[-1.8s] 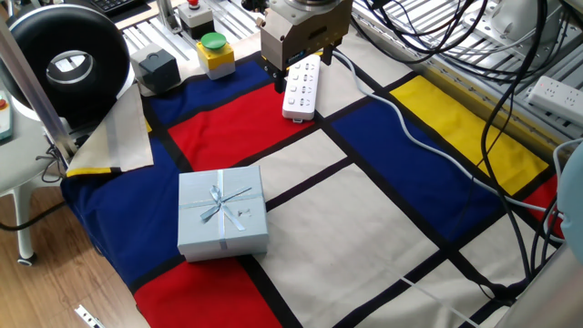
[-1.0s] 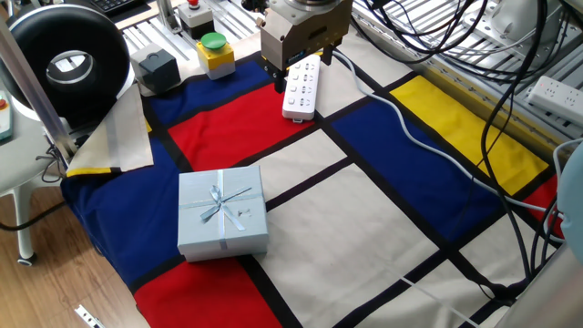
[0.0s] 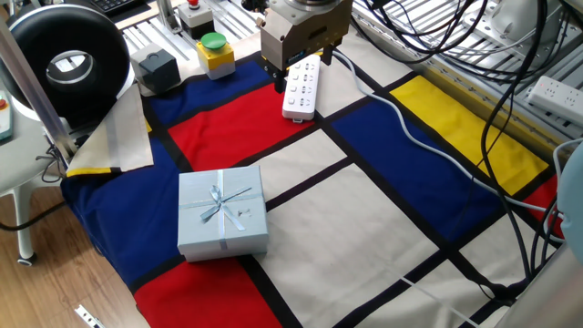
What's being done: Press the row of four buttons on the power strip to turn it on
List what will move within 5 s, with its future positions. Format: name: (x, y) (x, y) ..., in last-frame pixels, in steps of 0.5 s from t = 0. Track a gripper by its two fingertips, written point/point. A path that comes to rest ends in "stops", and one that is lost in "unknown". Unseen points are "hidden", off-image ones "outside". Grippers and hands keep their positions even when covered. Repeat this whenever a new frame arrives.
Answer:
gripper: (281, 89)/(326, 65) (281, 89)/(326, 65) (281, 89)/(326, 65) (292, 77)/(294, 75) (283, 76)/(286, 74) (285, 73)/(288, 72) (290, 72)/(293, 70) (294, 77)/(297, 75) stops

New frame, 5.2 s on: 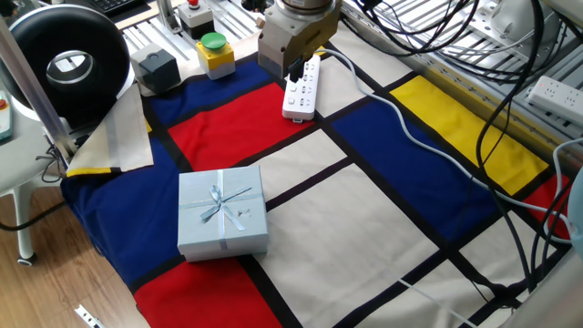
gripper: (295, 78)/(297, 76) (291, 78)/(294, 76) (286, 76)/(288, 73) (282, 75)/(288, 68) (277, 66)/(282, 59) (274, 48)/(279, 42) (284, 46)/(285, 44) (294, 52)/(295, 50) (298, 59)/(300, 54) (302, 78)/(304, 65) (308, 82)/(305, 70)

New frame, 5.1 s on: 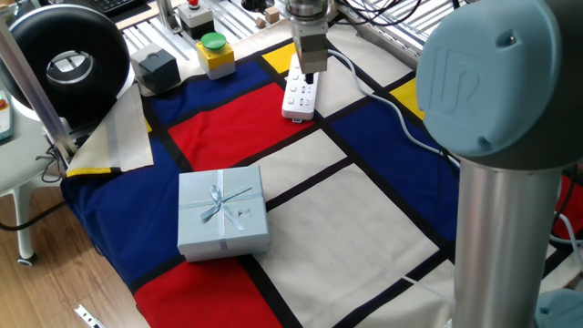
gripper: (307, 82)/(304, 69) (289, 85)/(288, 72) (277, 93)/(281, 81) (281, 101)/(286, 89) (279, 101)/(286, 83) (276, 83)/(285, 66) (277, 77)/(289, 61) (282, 67)/(292, 51) (289, 59)/(296, 44) stops

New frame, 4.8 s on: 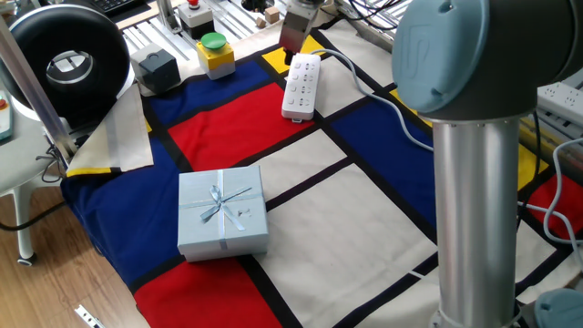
gripper: (287, 64)/(295, 48) (288, 64)/(296, 49) (288, 69)/(296, 54) (287, 71)/(296, 57) (286, 72)/(295, 58) (285, 72)/(294, 59) (287, 72)/(296, 60) (286, 76)/(296, 63) (285, 78)/(295, 65) stops

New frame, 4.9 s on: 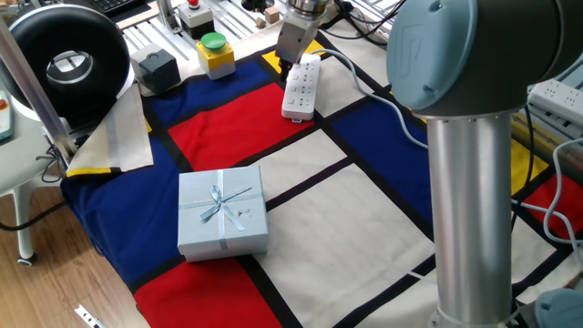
gripper: (282, 80)/(295, 64) (282, 80)/(296, 64) (281, 80)/(295, 65) (281, 81)/(294, 66) (281, 82)/(294, 66) (281, 82)/(294, 67) (281, 83)/(294, 67) (282, 83)/(295, 68) (281, 84)/(295, 70) (286, 68)/(300, 55) (280, 66)/(295, 53)

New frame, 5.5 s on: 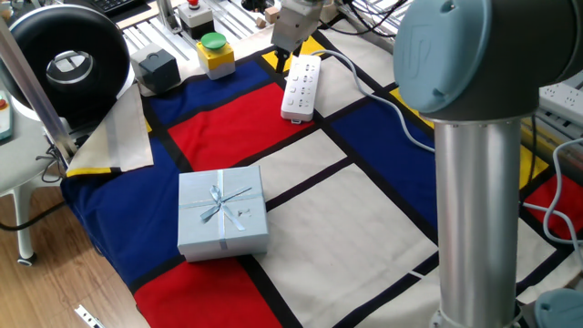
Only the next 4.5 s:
gripper: (278, 72)/(294, 58) (278, 79)/(294, 64) (276, 82)/(292, 67) (276, 86)/(292, 71) (277, 89)/(293, 74) (275, 90)/(292, 75) stops

